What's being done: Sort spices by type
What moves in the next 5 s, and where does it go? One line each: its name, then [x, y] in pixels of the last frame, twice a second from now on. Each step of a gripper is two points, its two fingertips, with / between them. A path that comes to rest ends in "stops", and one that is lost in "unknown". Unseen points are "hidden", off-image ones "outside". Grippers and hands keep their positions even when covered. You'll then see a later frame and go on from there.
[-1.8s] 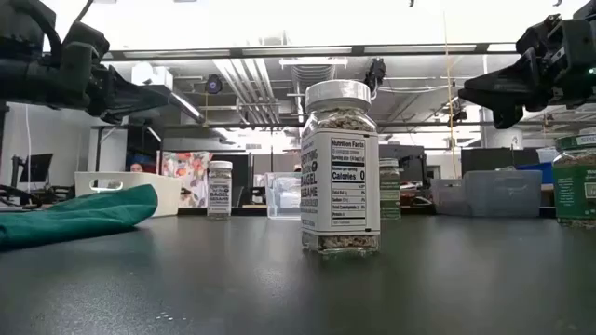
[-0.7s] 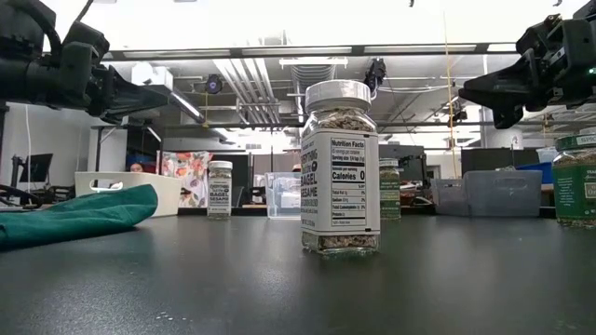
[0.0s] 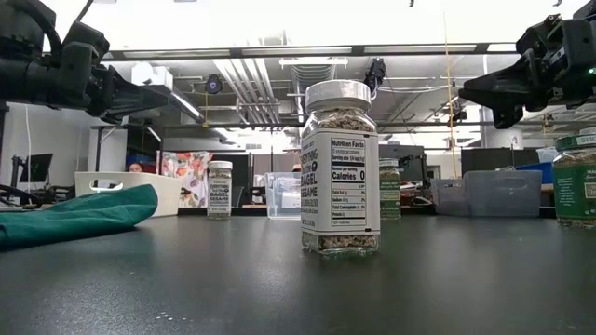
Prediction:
left gripper: [169, 98]/[167, 101] [169, 98]/[167, 101] [169, 98]/[167, 101] [169, 98]/[167, 101] [169, 98]/[167, 101] [169, 98]/[167, 101] [169, 98]/[167, 101] [169, 77]/[167, 81] [169, 63]/[168, 67] [172, 43]/[171, 47] [189, 58]/[187, 62]
right gripper: [464, 84]/[458, 94] [464, 84]/[458, 94] [464, 84]/[458, 94] [464, 84]/[458, 94] [464, 84]/[458, 94] [464, 84]/[458, 94] [469, 66]/[463, 76] [441, 53]/[438, 64] [411, 73]/[413, 82] [401, 85]/[407, 92] [397, 106]/[405, 110]

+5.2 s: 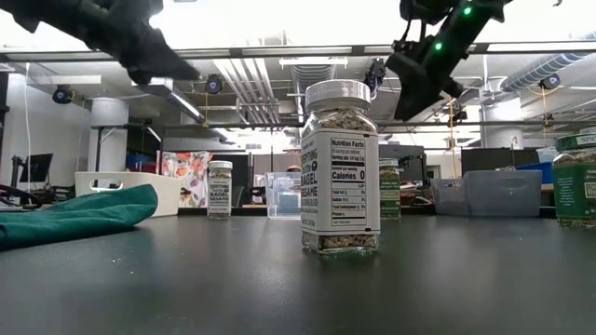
green-labelled spice jar: [388, 189] [388, 189] [388, 189] [388, 189] [388, 189] [388, 189] [391, 188] hidden hidden hidden [304, 160]
left gripper: [199, 73]/[197, 77] [191, 50]/[190, 55] [192, 44]/[191, 49] [195, 41]/[194, 46] [199, 46]/[198, 51] [201, 48]/[200, 53] [202, 50]/[201, 55] [204, 41]/[203, 46] [205, 37]/[203, 42] stops
right gripper: [395, 117]/[404, 120] [385, 143]/[392, 146] [370, 140]/[377, 141] [371, 139]/[380, 140] [373, 148]/[394, 151] [374, 165]/[399, 168] [379, 168]/[401, 167] [358, 129]/[378, 128] [336, 124]/[355, 124] [317, 131]/[335, 131] [297, 138]/[315, 138]

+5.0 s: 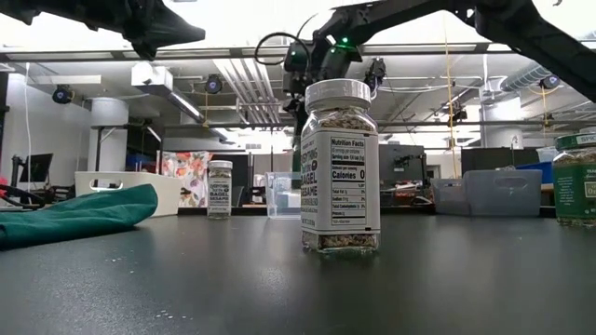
right gripper: [297, 138]/[315, 138] [309, 150]/[327, 150] [311, 158]/[330, 158] [312, 166]/[332, 166] [310, 166]/[338, 166] [308, 156]/[338, 156] [306, 153]/[334, 153] [305, 156]/[330, 156] [304, 160]/[326, 160] [305, 146]/[319, 146] [303, 105]/[311, 105]

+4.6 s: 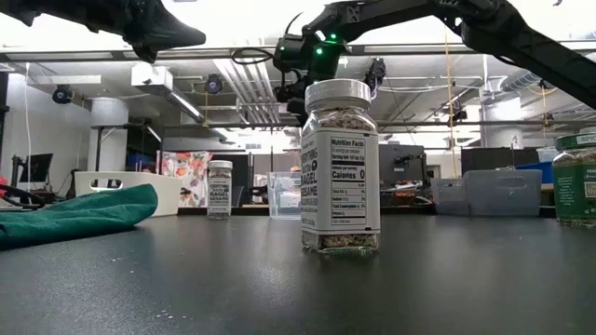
left gripper: [206, 36]/[205, 41] [207, 45]/[205, 49] [212, 53]/[211, 58] [219, 57]/[218, 62] [226, 60]/[224, 65] [229, 83]/[228, 87] [231, 116]/[229, 119] [229, 133]/[227, 135] [223, 140]/[221, 142] [226, 140]/[224, 143] [222, 150]/[224, 154]
right gripper: [305, 142]/[318, 142] [302, 91]/[309, 92] [316, 44]/[319, 46] [353, 54]/[357, 57] [392, 71]/[396, 76] [404, 86]/[409, 91] [405, 99]/[410, 104] [401, 102]/[405, 107] stops

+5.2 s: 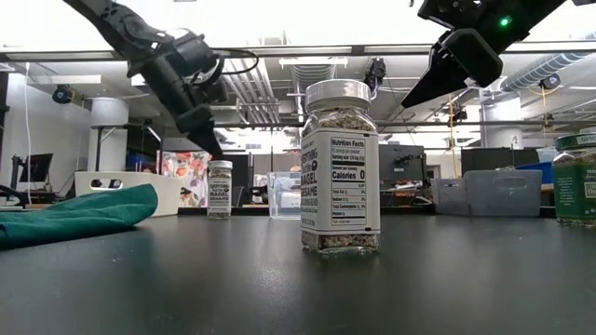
white-labelled bagel seasoning jar: [220, 190] [220, 190] [220, 190] [220, 190] [219, 188] [224, 141] [263, 93] [302, 44] [325, 33] [349, 23] [363, 15]
left gripper: [220, 154]/[224, 158] [222, 167]/[226, 169] [224, 175]/[229, 176] [227, 183]/[231, 183] [229, 189]/[232, 187] [234, 136]/[236, 134] [273, 79]/[273, 81] [313, 22]/[311, 29] [335, 14]/[332, 21] [356, 5]/[352, 13] [359, 2]/[355, 8]
right gripper: [401, 102]/[405, 107] [399, 101]/[404, 106] [399, 101]/[403, 106] [399, 100]/[402, 105] [399, 100]/[402, 105] [400, 106]/[404, 111] [380, 65]/[383, 76] [360, 23]/[361, 41] [360, 21]/[362, 39] [360, 19]/[363, 37] [362, 14]/[365, 32]

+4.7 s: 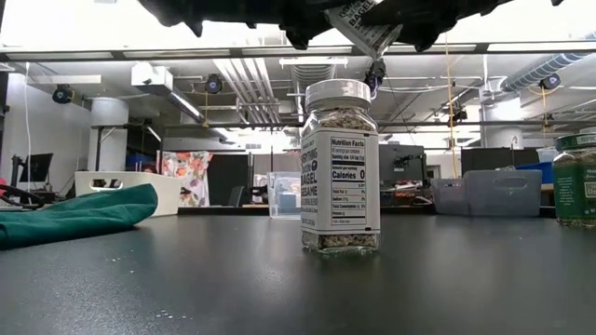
white-labelled bagel seasoning jar: [359, 19] [366, 13] [373, 7] [380, 2] [379, 0] [369, 0] [355, 6] [350, 22] [326, 35] [313, 51] [319, 46]
left gripper: [365, 2]/[360, 9] [355, 1]/[351, 7] [345, 1]/[342, 4] [335, 0]/[332, 2] [352, 0]/[347, 1] outside outside [364, 19]/[358, 30] [341, 34]/[337, 43] [329, 59]/[325, 64] [336, 48]/[332, 55]
right gripper: [360, 18]/[363, 36] [364, 12]/[367, 29] [367, 7]/[371, 22] [370, 1]/[374, 15] outside outside [344, 3]/[347, 9] [336, 12]/[340, 26] [342, 20]/[350, 35] [340, 6]/[345, 10] [305, 2]/[309, 17]

